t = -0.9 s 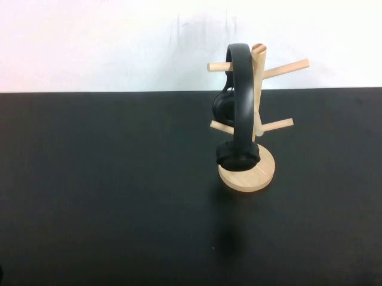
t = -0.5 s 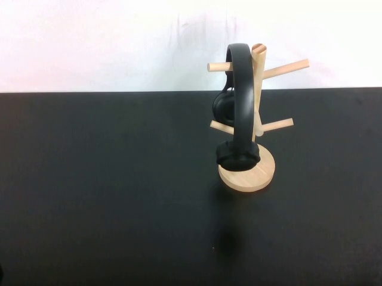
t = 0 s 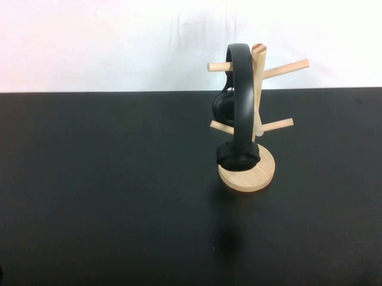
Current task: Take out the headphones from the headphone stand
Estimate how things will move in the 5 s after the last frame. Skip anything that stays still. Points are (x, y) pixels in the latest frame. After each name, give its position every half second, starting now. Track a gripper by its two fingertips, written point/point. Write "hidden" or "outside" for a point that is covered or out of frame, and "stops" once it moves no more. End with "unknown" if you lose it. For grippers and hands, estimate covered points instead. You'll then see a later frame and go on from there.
black headphones: (237, 110) (237, 110) (237, 110) (237, 110) (237, 110) (237, 110) (239, 109) (239, 109) (238, 106) (220, 99) (175, 118)
robot's left gripper: outside outside outside (14, 238)/(15, 237) (141, 158)/(141, 158) (189, 100)/(192, 99) (220, 91)/(233, 92) (214, 75)/(235, 75) (239, 97)/(260, 95) (248, 88)/(252, 87) (242, 69)/(245, 69)

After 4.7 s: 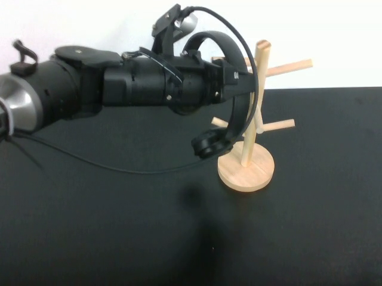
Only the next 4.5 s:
black headphones: (214, 97) (155, 128) (95, 159) (112, 185) (121, 191) (125, 191) stops
robot's left gripper: (247, 84)/(249, 84) (217, 53)/(220, 53) (127, 143)/(130, 144) (157, 182)/(160, 183) (156, 187)/(167, 188) (154, 170)/(167, 172) (110, 133)/(110, 133) (12, 208)/(12, 208) (6, 240)/(6, 240) outside

